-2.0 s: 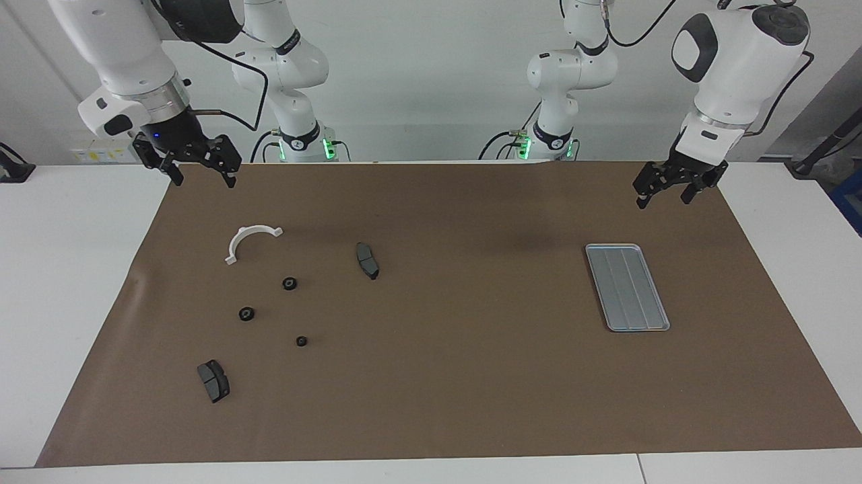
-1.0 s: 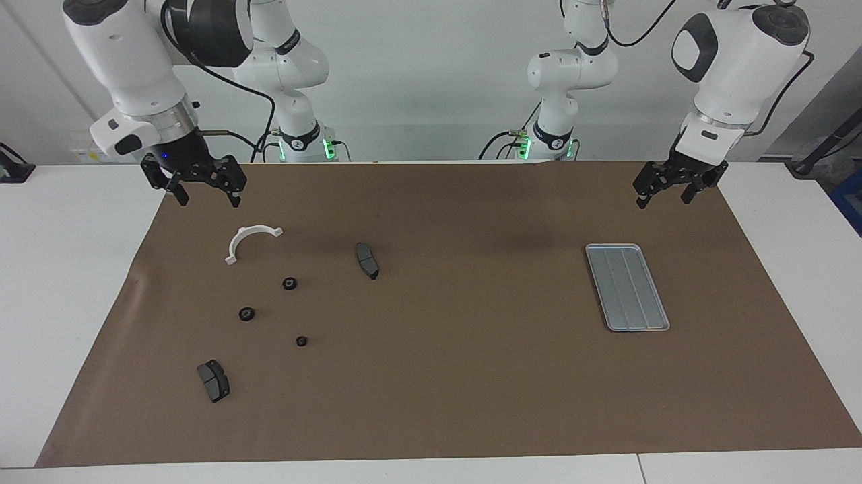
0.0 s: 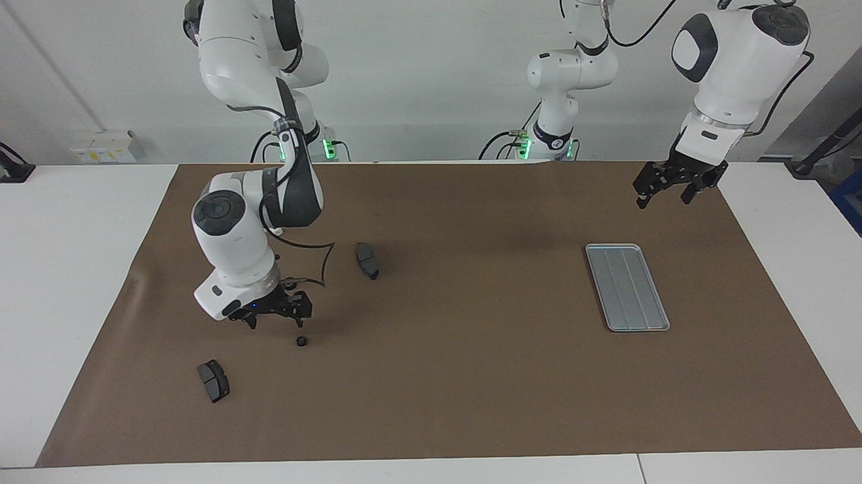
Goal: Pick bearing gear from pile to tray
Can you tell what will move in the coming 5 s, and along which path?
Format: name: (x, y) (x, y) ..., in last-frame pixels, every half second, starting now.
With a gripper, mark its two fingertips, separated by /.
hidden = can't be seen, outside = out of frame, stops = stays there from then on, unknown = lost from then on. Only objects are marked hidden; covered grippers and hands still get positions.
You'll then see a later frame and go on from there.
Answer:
small black bearing gear: (302, 340) (302, 340) (302, 340) (302, 340) (302, 340) (302, 340) (304, 339) (314, 336) (375, 309) (439, 287) (453, 288)
robot's right gripper: (253, 323)/(297, 322) (273, 343)/(314, 342) (283, 345)/(312, 345) (287, 343)/(313, 342) (288, 342)/(313, 341) (294, 341)/(312, 340) (299, 341)/(309, 340) (300, 340)/(310, 340) (368, 307)/(378, 308) (448, 284)/(457, 286) (447, 287)/(456, 289)

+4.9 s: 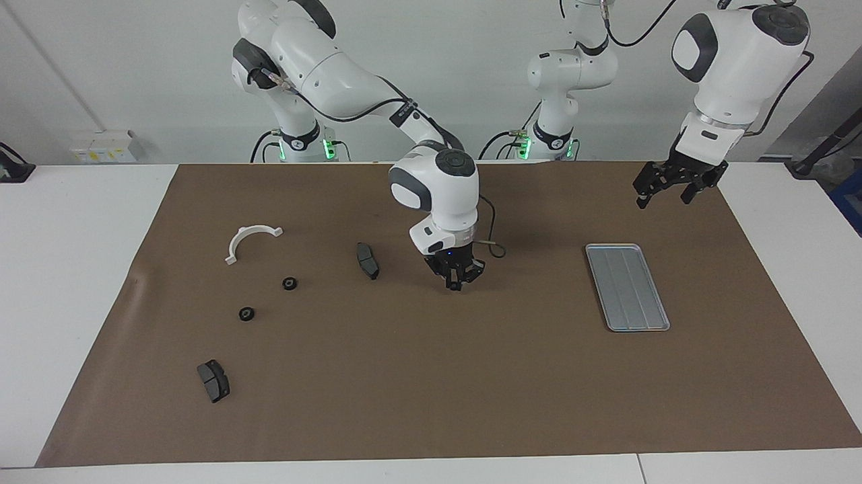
robot's left gripper: (644, 205)/(686, 199) (643, 204)/(684, 199) (638, 204)/(680, 199) (605, 212)/(646, 207) (531, 241)/(570, 236) (477, 264)/(517, 258) (442, 291)/(480, 285) (436, 298)/(472, 293) (429, 295)/(465, 292) (431, 293)/(465, 291) (437, 293)/(461, 292)
robot's right gripper: (450, 287)/(459, 289) (439, 283)/(460, 288) (402, 279)/(440, 290) (303, 291)/(346, 298) (238, 302)/(281, 299) (227, 308)/(267, 302) (226, 313)/(264, 305) (230, 320)/(264, 313) (237, 321)/(255, 317) (239, 320)/(254, 317) (242, 315)/(257, 312)

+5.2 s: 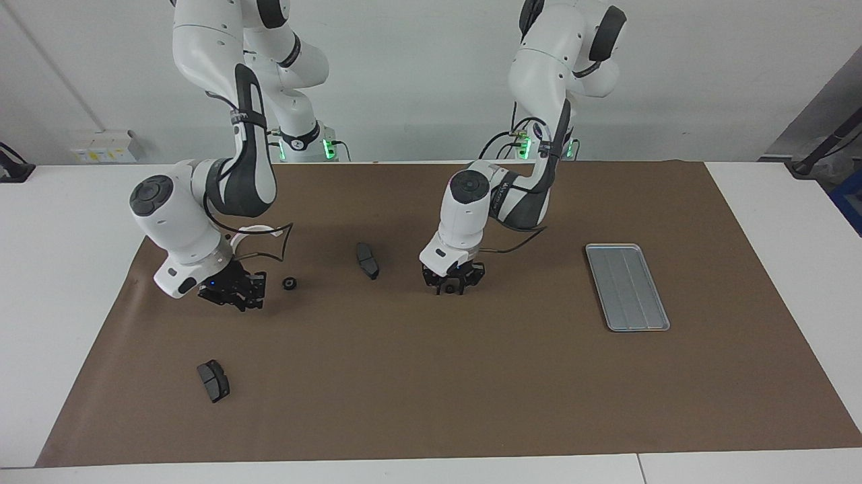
small black bearing gear: (450, 289) (450, 289) (450, 289) (468, 290) (567, 297) (633, 290) (624, 288) stops
black bearing gear: (249, 302) (249, 301) (249, 300) (286, 288) (351, 281) (423, 282) (452, 301) stops
robot's left gripper: (437, 292)/(459, 292) (439, 290)/(454, 290) (442, 290)/(452, 291) (453, 291)/(463, 290) (572, 297)/(582, 295) (634, 291)/(643, 290) (617, 287)/(638, 283) (586, 292)/(620, 287) (520, 303)/(554, 298) (457, 308)/(492, 308) (435, 304)/(468, 307)
robot's right gripper: (244, 308)/(259, 306) (245, 306)/(260, 304) (245, 305)/(260, 303) (279, 293)/(293, 292) (346, 283)/(361, 284) (415, 287)/(429, 290) (444, 304)/(457, 308) (437, 301)/(462, 307) (393, 297)/(432, 307) (306, 294)/(348, 297) (262, 295)/(302, 286)

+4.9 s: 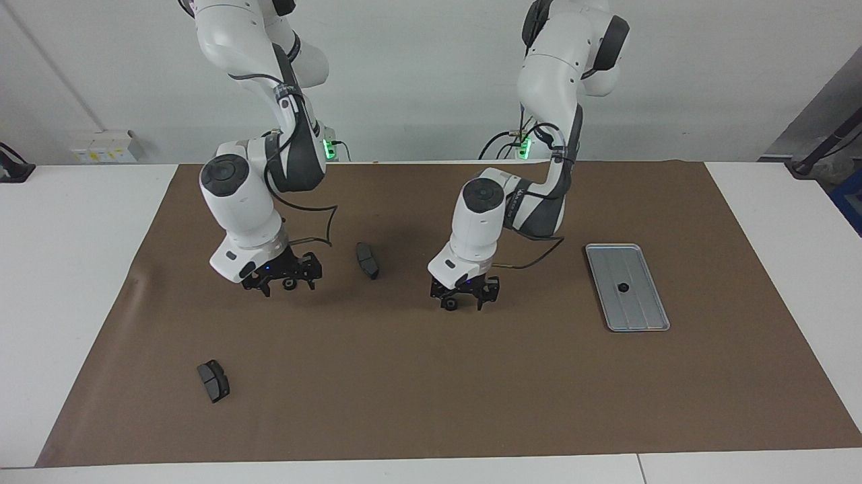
black bearing gear: (450, 304) (450, 304) (449, 304) (444, 304) (473, 312) (565, 319) (617, 309) stops
black bearing gear: (290, 284) (290, 284) (290, 284) (290, 284) (290, 284) (290, 284) (289, 284) (295, 284) (322, 276) (404, 281) (437, 296)
robot's left gripper: (443, 305)/(477, 307) (433, 305)/(464, 308) (430, 299)/(456, 302) (435, 298)/(449, 300) (461, 309)/(474, 310) (558, 323)/(571, 321) (615, 302)/(629, 302) (616, 305)/(629, 305) (612, 306)/(637, 307) (603, 303)/(634, 305) (561, 299)/(591, 299)
robot's right gripper: (270, 293)/(311, 287) (265, 288)/(302, 279) (270, 283)/(304, 273) (271, 286)/(301, 278) (272, 288)/(301, 280) (277, 288)/(299, 282) (280, 288)/(296, 283) (287, 287)/(301, 284) (314, 277)/(329, 277) (402, 282)/(416, 284) (438, 302)/(452, 305)

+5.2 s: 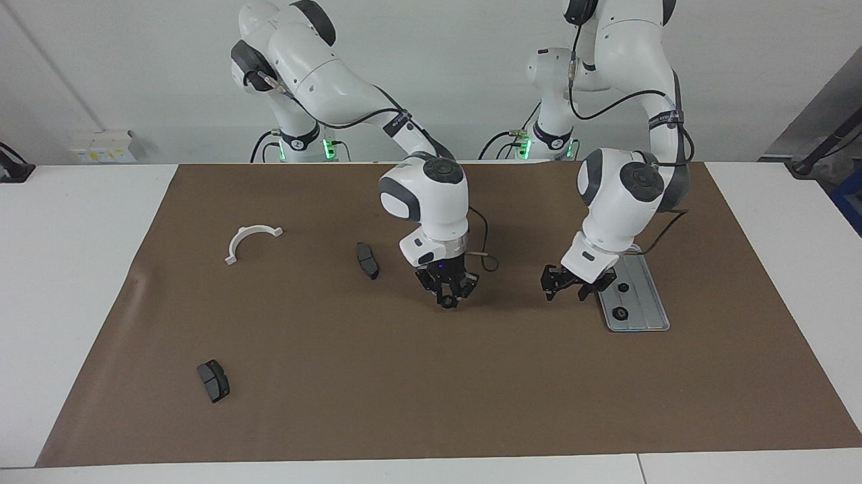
black bearing gear: (447, 301) (448, 300) (448, 302) (448, 302) (448, 302) (448, 302) (448, 302) (449, 303) (451, 304) (471, 309) (521, 321)
robot's left gripper: (551, 298)/(581, 297) (540, 297)/(568, 296) (533, 299)/(560, 296) (471, 300)/(496, 299) (448, 302)/(474, 302) (438, 305)/(463, 306) (435, 305)/(460, 307) (435, 307)/(460, 309) (440, 307)/(461, 308) (444, 308)/(458, 309) (511, 326)/(525, 325)
robot's right gripper: (440, 302)/(454, 305) (442, 301)/(456, 304) (416, 299)/(454, 307) (346, 299)/(389, 307) (262, 281)/(309, 289) (194, 244)/(244, 248) (158, 192)/(207, 195) (160, 183)/(208, 187) stops

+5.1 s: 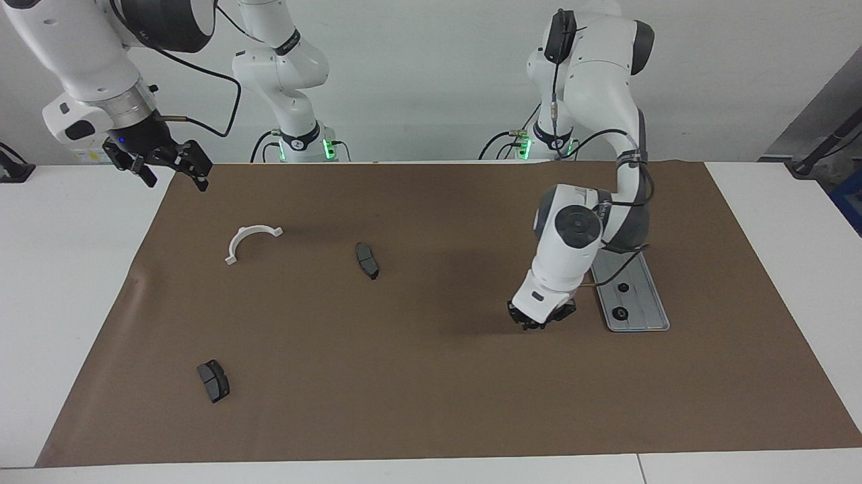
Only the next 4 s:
black bearing gear: (529, 323) (587, 300) (630, 268) (623, 261) stops
robot's left gripper: (527, 326)/(542, 325) (604, 301)/(619, 303) (624, 270)/(638, 273) (615, 262)/(636, 267) (637, 239)/(677, 246) (676, 189)/(722, 193) (674, 189)/(721, 191) (656, 196)/(702, 198) (655, 186)/(700, 188)
robot's right gripper: (155, 183)/(202, 187) (163, 184)/(211, 187) (166, 185)/(214, 187) (168, 185)/(216, 187) (172, 185)/(221, 187) stops

